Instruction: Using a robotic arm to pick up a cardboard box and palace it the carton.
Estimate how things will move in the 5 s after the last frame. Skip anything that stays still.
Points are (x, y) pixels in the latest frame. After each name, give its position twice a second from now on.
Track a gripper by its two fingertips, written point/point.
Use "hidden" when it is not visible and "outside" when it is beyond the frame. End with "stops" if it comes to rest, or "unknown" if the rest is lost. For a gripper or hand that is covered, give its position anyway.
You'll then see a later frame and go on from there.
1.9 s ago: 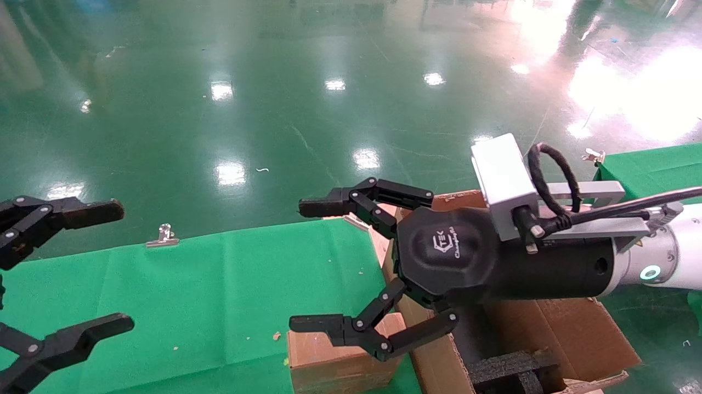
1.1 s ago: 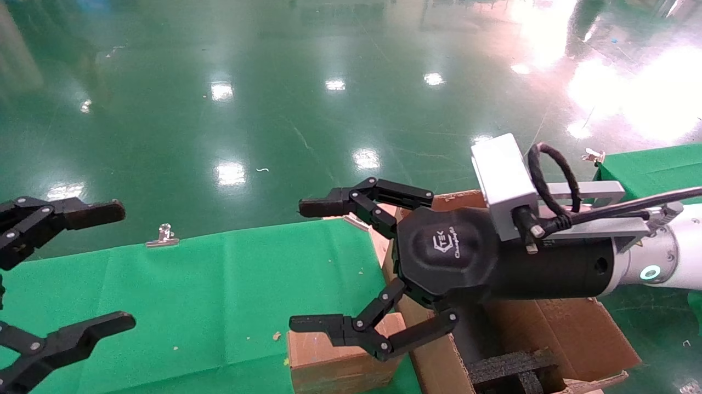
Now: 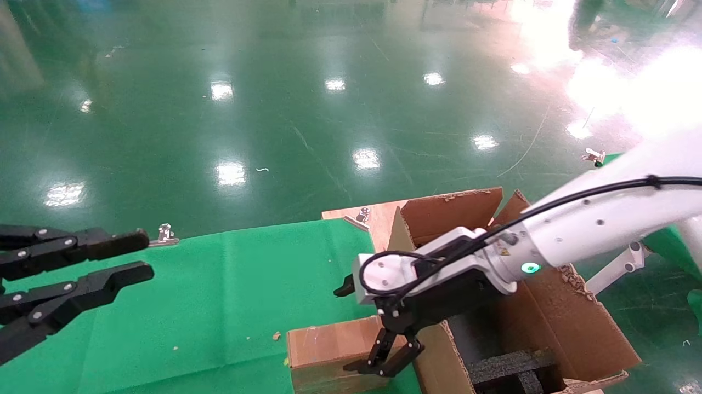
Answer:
small cardboard box: (347, 356) (347, 356) (347, 356) (347, 356) (348, 356) (349, 356) (342, 324) (338, 227) (455, 193) (525, 206) (537, 215)
robot's left gripper: (62, 290)/(58, 252) (64, 274)/(63, 265) (64, 275)/(63, 264) (61, 293)/(57, 250) (49, 319)/(41, 234) (39, 333)/(31, 228) stops
robot's right gripper: (345, 366)/(335, 305) (354, 366)/(339, 311) (362, 372)/(343, 319) (363, 372)/(345, 322) (358, 367)/(345, 328) (352, 358)/(346, 339) (344, 316)/(340, 304) (351, 227)/(348, 216) (434, 183)/(432, 172) (536, 196)/(535, 185) (557, 205)/(557, 195)

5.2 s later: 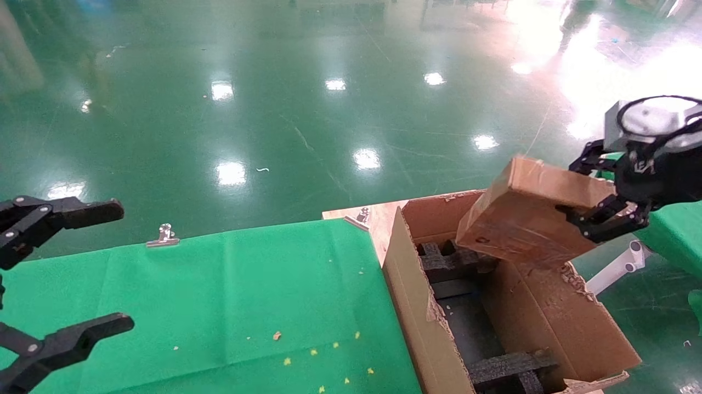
small cardboard box: (534, 213) (571, 246) (573, 274) (561, 279) (548, 281) (538, 286) (534, 296) (529, 304) (526, 309) (524, 312) (521, 314)
robot's right gripper: (556, 206)/(557, 198) (574, 231)/(579, 226) (574, 252)/(581, 250) (567, 258)/(574, 256) (553, 261)/(560, 259) (545, 266)/(552, 264) (541, 276)/(547, 274) (533, 293)/(539, 291) (531, 305)/(537, 303) (525, 308)/(531, 306) (522, 308)/(534, 303)

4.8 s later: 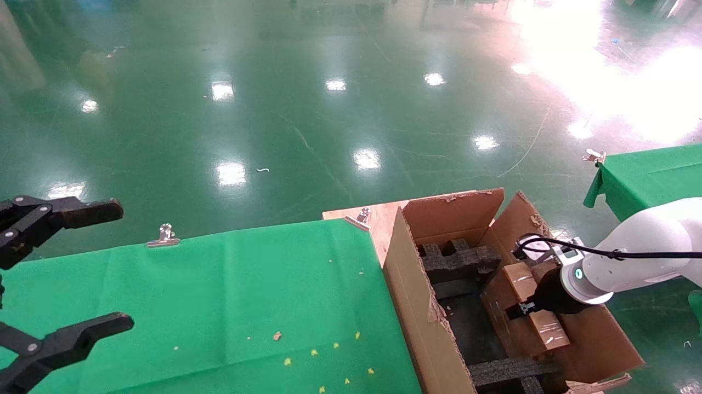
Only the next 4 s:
small cardboard box: (524, 313) (515, 314) (505, 316) stops
robot's right gripper: (524, 309)/(532, 305) (518, 302)/(536, 295) (503, 255)/(533, 243) (460, 199)/(492, 177) (433, 180)/(463, 151) (396, 201)/(420, 165) (351, 233)/(369, 186) (313, 268)/(326, 206) (294, 303)/(300, 221)

